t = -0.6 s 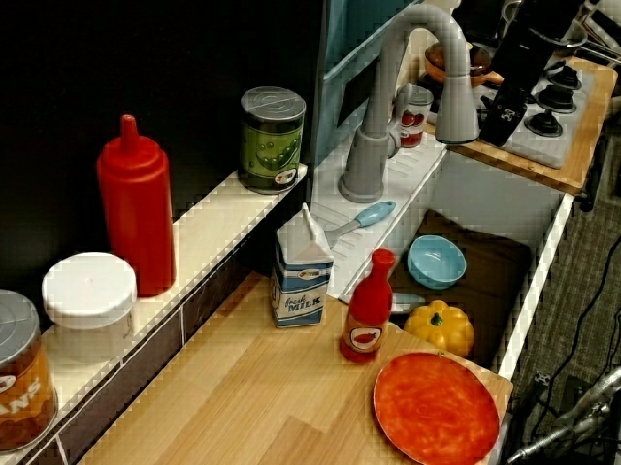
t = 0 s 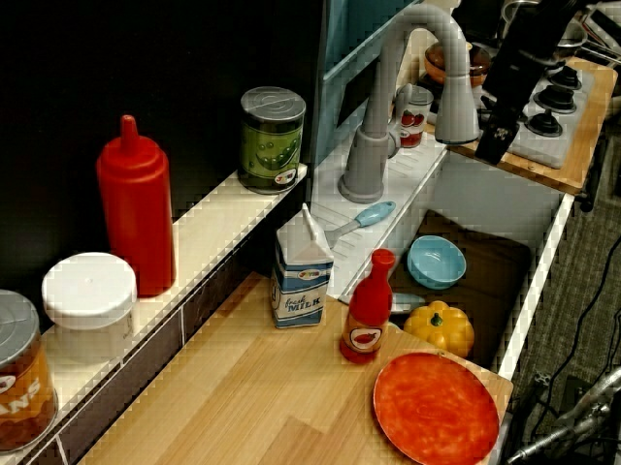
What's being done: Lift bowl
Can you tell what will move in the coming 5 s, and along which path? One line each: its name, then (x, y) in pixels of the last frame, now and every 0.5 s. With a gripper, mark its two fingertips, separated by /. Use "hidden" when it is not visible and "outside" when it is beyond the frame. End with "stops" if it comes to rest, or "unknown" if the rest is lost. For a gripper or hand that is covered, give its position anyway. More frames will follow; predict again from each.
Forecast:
black robot gripper: (485, 162)/(491, 152) (483, 177)/(490, 166) (481, 192)/(489, 179) (478, 207)/(487, 193) (471, 223)/(481, 207) (455, 240)/(467, 221) (448, 246)/(460, 226) (444, 249)/(456, 228) (440, 253)/(452, 231) (455, 254)/(467, 232) (459, 258)/(471, 236)

